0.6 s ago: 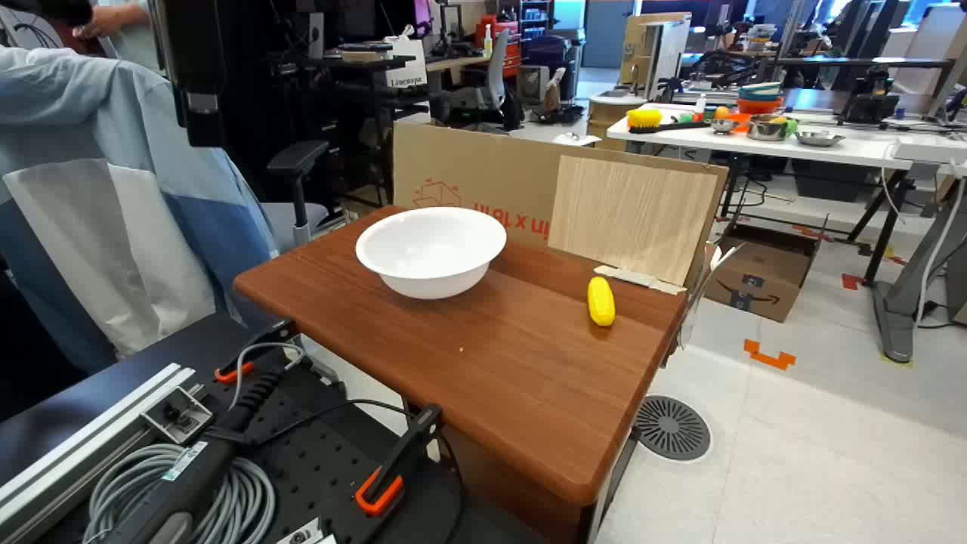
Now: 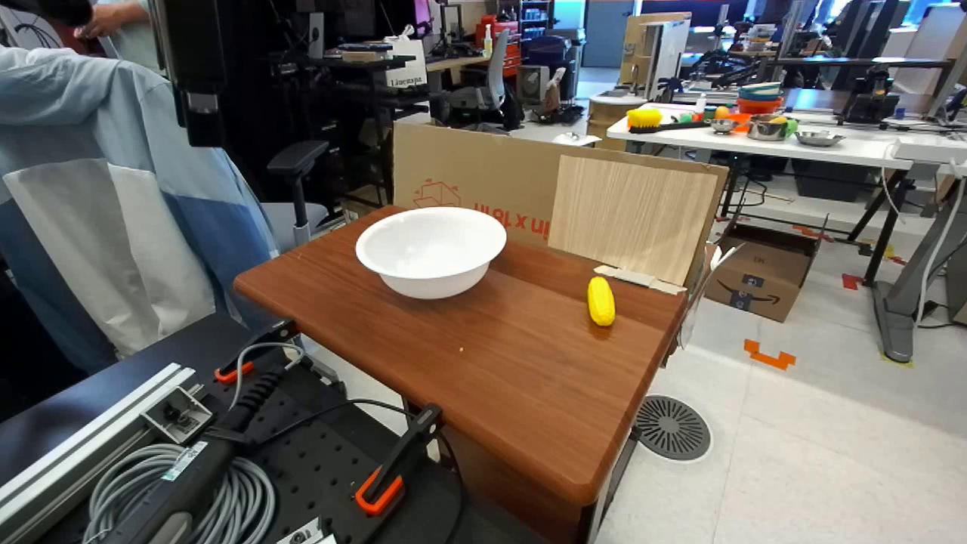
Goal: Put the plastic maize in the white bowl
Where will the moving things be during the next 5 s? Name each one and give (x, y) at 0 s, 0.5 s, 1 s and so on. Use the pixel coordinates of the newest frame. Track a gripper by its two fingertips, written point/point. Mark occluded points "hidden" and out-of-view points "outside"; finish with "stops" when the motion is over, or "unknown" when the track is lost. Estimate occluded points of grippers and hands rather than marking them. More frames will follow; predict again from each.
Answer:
gripper: (209, 143)/(196, 127) (209, 143)/(196, 127) (209, 143)/(196, 127) (220, 141)/(204, 127) (395, 118)/(344, 114) (461, 135)/(399, 125) (524, 140)/(438, 134) (585, 179)/(497, 167) (608, 168)/(527, 157) (662, 220)/(578, 213) (680, 227)/(604, 225)

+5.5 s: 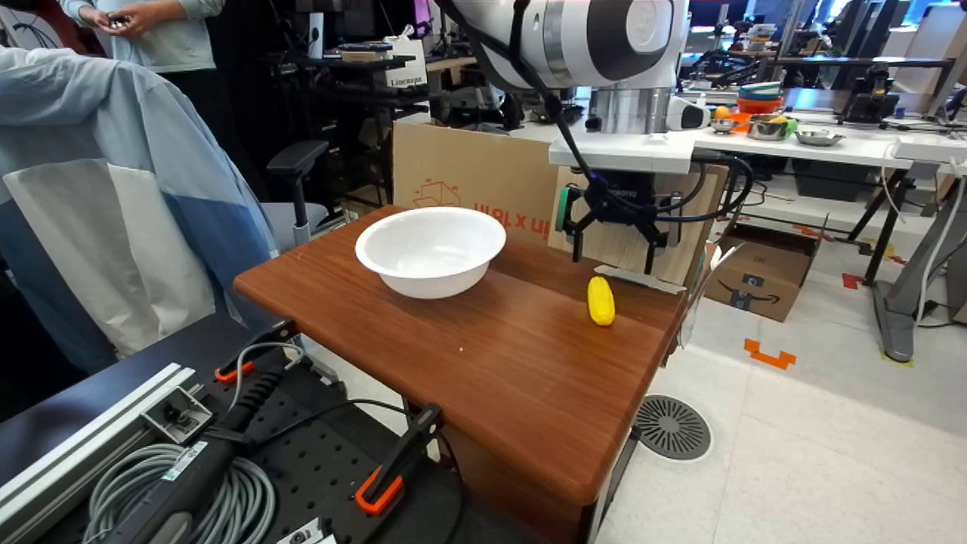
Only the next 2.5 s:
yellow plastic maize: (601, 301) (601, 301) (598, 300) (571, 268) (486, 224) (435, 227)
gripper: (646, 272)/(581, 262) (630, 293)/(566, 280) (615, 314)/(574, 303) (602, 293)/(580, 287) (498, 228)/(478, 226) (438, 226)/(421, 225)

